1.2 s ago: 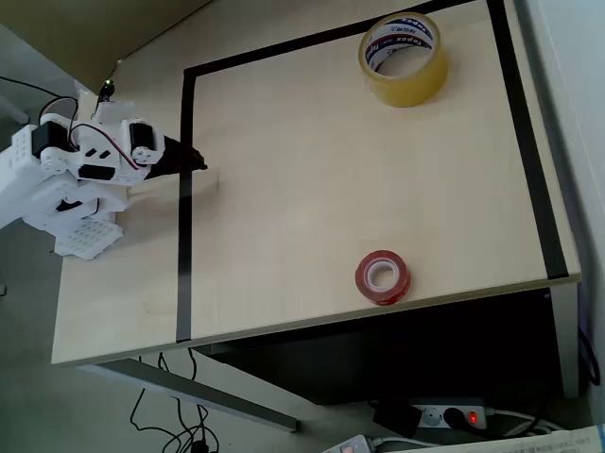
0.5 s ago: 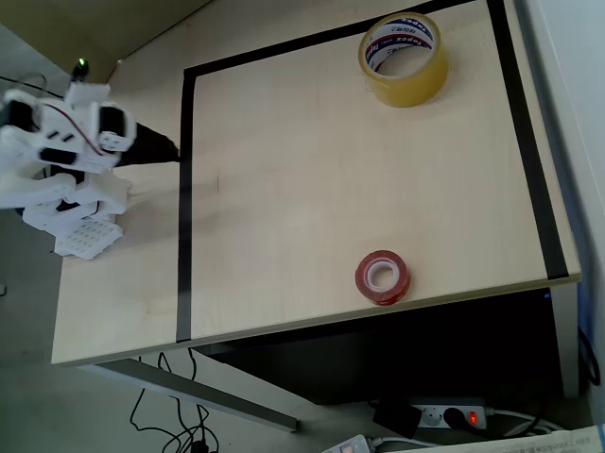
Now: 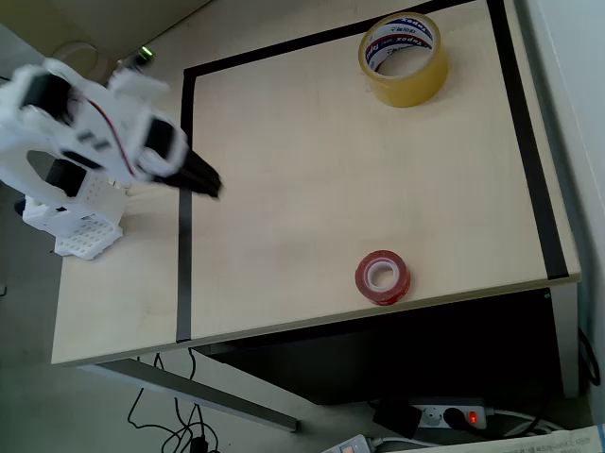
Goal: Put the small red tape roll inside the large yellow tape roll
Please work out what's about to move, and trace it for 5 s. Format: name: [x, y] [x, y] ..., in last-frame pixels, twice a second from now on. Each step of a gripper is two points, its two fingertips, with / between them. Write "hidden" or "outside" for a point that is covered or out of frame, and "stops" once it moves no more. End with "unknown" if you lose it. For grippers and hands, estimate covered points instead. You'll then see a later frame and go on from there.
small red tape roll: [383, 277] [383, 277] [383, 277] [383, 277] [380, 277] [366, 271] [360, 268] [361, 268] [349, 254] [327, 233] [323, 231]
gripper: [222, 197]/[226, 195] [291, 259]/[335, 259] [315, 268]/[357, 265] [331, 282]/[372, 281] [329, 282]/[372, 279] [310, 263]/[351, 260] [317, 242]/[357, 231] [342, 271]/[342, 271] [329, 253]/[329, 253] [308, 217]/[308, 217] [292, 205]/[324, 198]

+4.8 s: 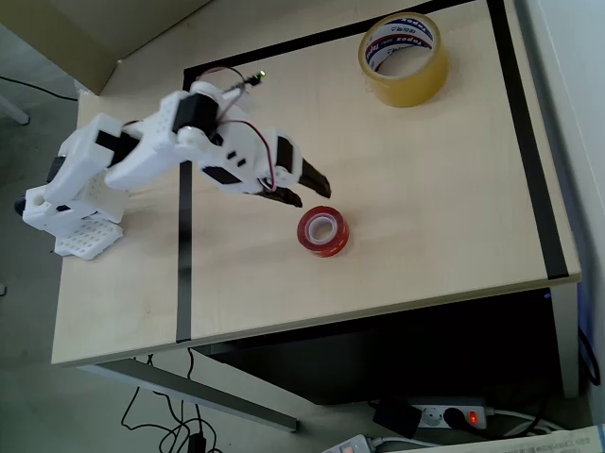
small red tape roll: [323, 231] [323, 231] [323, 231] [331, 188] [344, 106] [358, 25] [384, 33] [396, 57] [400, 63] stops
gripper: [303, 203]/[326, 197] [280, 220]/[318, 216] [278, 223]/[321, 221] [285, 240]/[301, 240] [338, 176]/[345, 172] [363, 28]/[366, 18] [384, 54]/[387, 46] [383, 67]/[399, 38] [306, 81]/[306, 81] outside [171, 140]/[171, 140]

